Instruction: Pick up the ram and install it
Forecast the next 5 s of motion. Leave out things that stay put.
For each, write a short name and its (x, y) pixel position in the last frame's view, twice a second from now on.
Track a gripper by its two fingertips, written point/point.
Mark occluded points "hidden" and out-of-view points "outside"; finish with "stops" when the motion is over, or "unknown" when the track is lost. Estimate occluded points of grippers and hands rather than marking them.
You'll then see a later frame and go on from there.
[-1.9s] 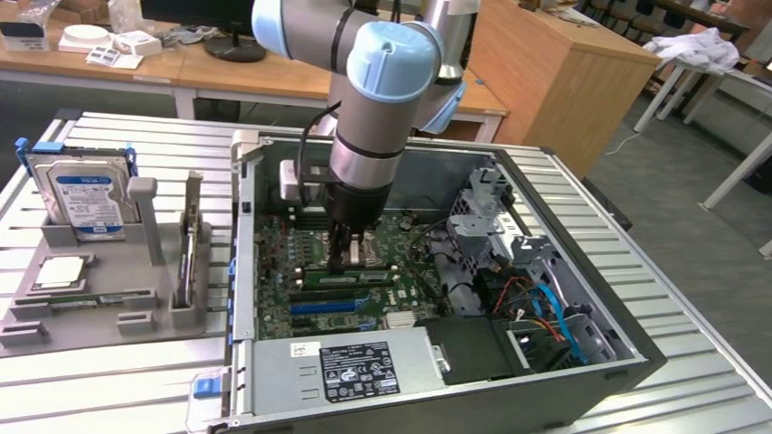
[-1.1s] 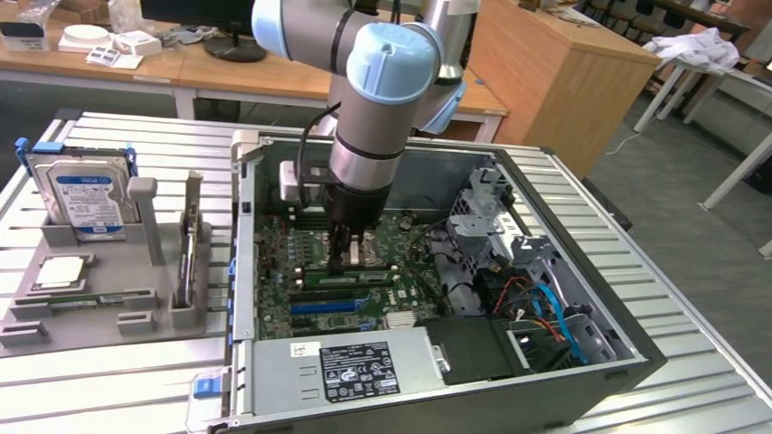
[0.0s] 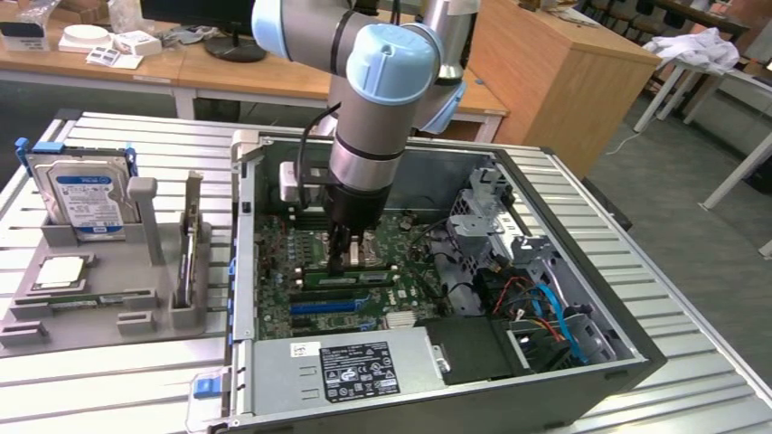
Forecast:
gripper: (334, 274)/(334, 274) (333, 274)/(334, 275) (333, 274)/(333, 275) (333, 275)/(333, 275) (333, 275)/(333, 275) (333, 275)/(333, 275) (334, 270)/(334, 270) (337, 260)/(337, 260) (339, 249)/(339, 249) (341, 238)/(341, 238) (344, 227)/(344, 228)

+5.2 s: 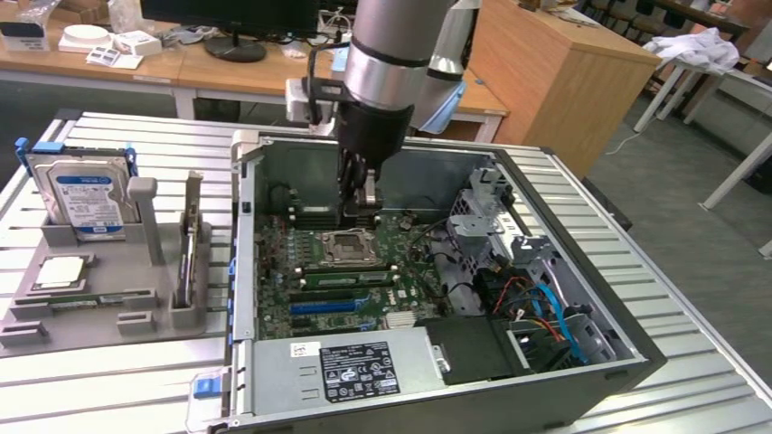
gripper: (344, 224)/(344, 224) (345, 220)/(345, 221) (345, 220)/(345, 220) (349, 220)/(349, 221) (355, 220)/(355, 221) (361, 220)/(361, 221) (367, 220)/(367, 221) (373, 220)/(373, 221) stops

